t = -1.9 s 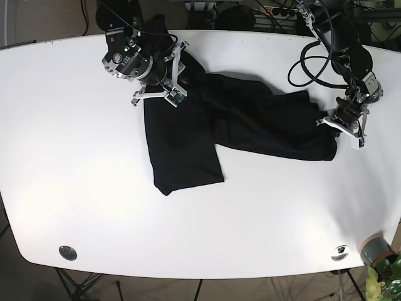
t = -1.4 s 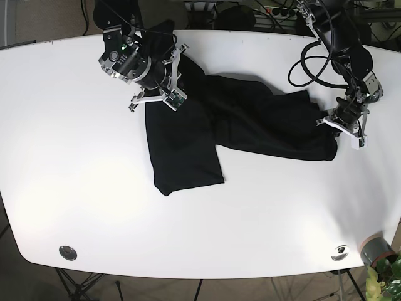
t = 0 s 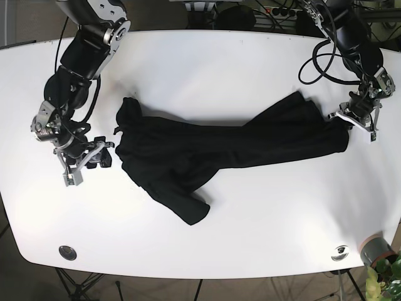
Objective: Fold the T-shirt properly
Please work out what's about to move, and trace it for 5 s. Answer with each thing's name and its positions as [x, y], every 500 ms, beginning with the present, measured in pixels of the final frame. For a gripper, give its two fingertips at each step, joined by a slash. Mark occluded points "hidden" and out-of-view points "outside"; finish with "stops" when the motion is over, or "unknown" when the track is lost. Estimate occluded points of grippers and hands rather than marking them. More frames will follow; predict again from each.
black T-shirt with cartoon print: [218, 150] [218, 150] [218, 150] [218, 150] [219, 149] [217, 149] [214, 149] [215, 144] [216, 141] [218, 138] [219, 135]
robot's left gripper: [345, 130]/[344, 130] [344, 130]/[344, 130] [344, 130]/[343, 130] [344, 130]/[343, 130] [344, 130]/[343, 130] [347, 131]/[346, 132] [358, 146]/[357, 146] [361, 149]/[360, 149] [362, 141]/[361, 141] [360, 139]/[360, 140] [359, 137]/[358, 137]
robot's right gripper: [109, 163]/[98, 164] [131, 168]/[109, 174] [140, 183]/[120, 183] [146, 176]/[134, 176] [145, 172]/[141, 172] [138, 171]/[136, 171] [111, 186]/[110, 186] [110, 151]/[105, 151] [124, 151]/[99, 155] [121, 167]/[96, 169] [124, 184]/[100, 182]

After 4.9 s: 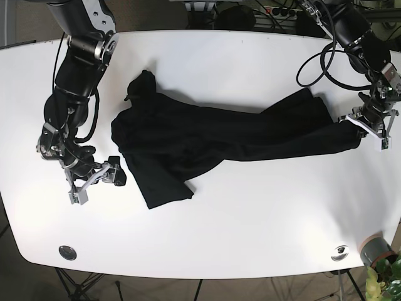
black T-shirt with cartoon print: [219, 135] [219, 135] [220, 135] [222, 134] [221, 183] [220, 245] [197, 251] [201, 195] [207, 154] [207, 141] [207, 135]
robot's left gripper: [359, 137]/[358, 137] [359, 137]/[358, 137] [359, 137]/[358, 137] [362, 142]/[361, 142] [376, 174]/[375, 174] outside [396, 237]/[395, 237] [373, 177]/[372, 177] [369, 144]/[368, 144] [369, 135]/[368, 135] [369, 135]/[368, 135]
robot's right gripper: [122, 182]/[98, 180] [143, 174]/[120, 173] [167, 166]/[143, 168] [154, 166]/[151, 166] [119, 213]/[117, 214] [80, 300]/outside [69, 290]/[66, 291] [77, 196]/[74, 197] [92, 126]/[90, 126] [101, 98]/[99, 98] [108, 93]/[90, 95]

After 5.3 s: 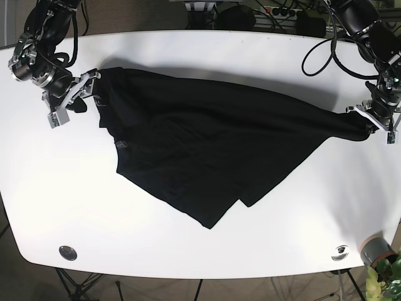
black T-shirt with cartoon print: [207, 135] [207, 135] [207, 135] [207, 135] [208, 135] [209, 134] [206, 162] [198, 226] [195, 244] [196, 194] [196, 165]
robot's left gripper: [369, 134]/[368, 134] [369, 132]/[369, 132] [369, 132]/[369, 132] [370, 133]/[369, 133] [370, 133]/[369, 133] [370, 133]/[369, 133] [372, 165]/[372, 165] [381, 240]/[380, 240] [391, 262]/[390, 262] [367, 195]/[366, 195] [366, 143]/[366, 143]
robot's right gripper: [106, 104]/[86, 110] [104, 128]/[86, 131] [113, 155]/[93, 158] [123, 170]/[106, 170] [135, 174]/[118, 174] [142, 170]/[141, 170] [120, 208]/[119, 208] [99, 281]/[98, 282] outside [79, 222]/[78, 222] [92, 145]/[91, 145]

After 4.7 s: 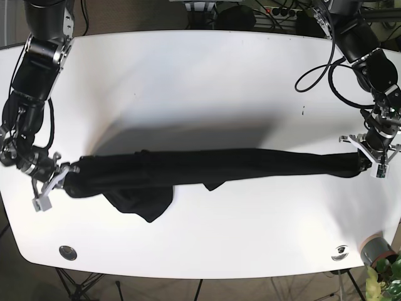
black T-shirt with cartoon print: [197, 174] [195, 159] [193, 143] [192, 134] [192, 134] [192, 134] [192, 134] [192, 133] [192, 133] [212, 145] [229, 174]
robot's left gripper: [362, 170]/[361, 170] [362, 134]/[361, 134] [358, 119]/[358, 119] [361, 129]/[341, 126] [314, 155]/[295, 145] [262, 181]/[245, 170] [240, 181]/[224, 172] [230, 171]/[214, 162] [225, 162]/[224, 161] [257, 186]/[256, 185] [302, 214]/[301, 214]
robot's right gripper: [83, 189]/[82, 189] [98, 127]/[96, 127] [103, 110]/[101, 110] [103, 106]/[102, 107] [104, 108]/[103, 109] [109, 108]/[108, 108] [108, 108]/[107, 109] [108, 115]/[107, 115] [108, 117]/[106, 117] [106, 138]/[104, 138] [99, 183]/[98, 183]

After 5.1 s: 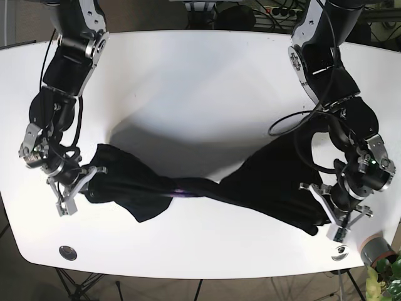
black T-shirt with cartoon print: [232, 181] [225, 225] [228, 253] [227, 214] [221, 168] [219, 143] [218, 136] [217, 134] stops
robot's left gripper: [313, 224]/[312, 224] [380, 268]/[378, 268] outside [393, 227]/[392, 226] [386, 157]/[385, 157] [379, 117]/[378, 117] [381, 106]/[367, 106] [383, 115]/[364, 113] [363, 156]/[346, 155] [338, 165]/[321, 163] [329, 163]/[313, 162]
robot's right gripper: [98, 193]/[97, 194] [95, 259]/[94, 259] outside [77, 247]/[76, 247] [81, 172]/[80, 172] [90, 125]/[89, 125] [91, 113]/[90, 114] [90, 115]/[89, 115] [95, 115]/[94, 115] stops

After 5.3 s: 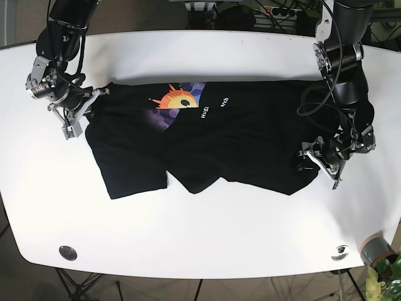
black T-shirt with cartoon print: [217, 132] [217, 132] [229, 150] [246, 187] [246, 237] [228, 262] [224, 217] [223, 155] [224, 137] [221, 122] [216, 107]
robot's left gripper: [311, 166]/[295, 165] [301, 166]/[301, 166] [323, 187]/[322, 187] [346, 238]/[346, 238] [370, 290]/[369, 290] outside [367, 234]/[366, 234] [360, 163]/[359, 163] [364, 122]/[363, 121] [368, 109]/[368, 109] [370, 100]/[358, 98]
robot's right gripper: [97, 115]/[96, 115] [97, 116]/[96, 117] [97, 154]/[96, 154] [88, 217]/[87, 218] [79, 294]/[78, 294] outside [68, 231]/[66, 232] [90, 152]/[88, 152] [106, 104]/[105, 105] [103, 79]/[102, 80] [108, 54]/[88, 64]

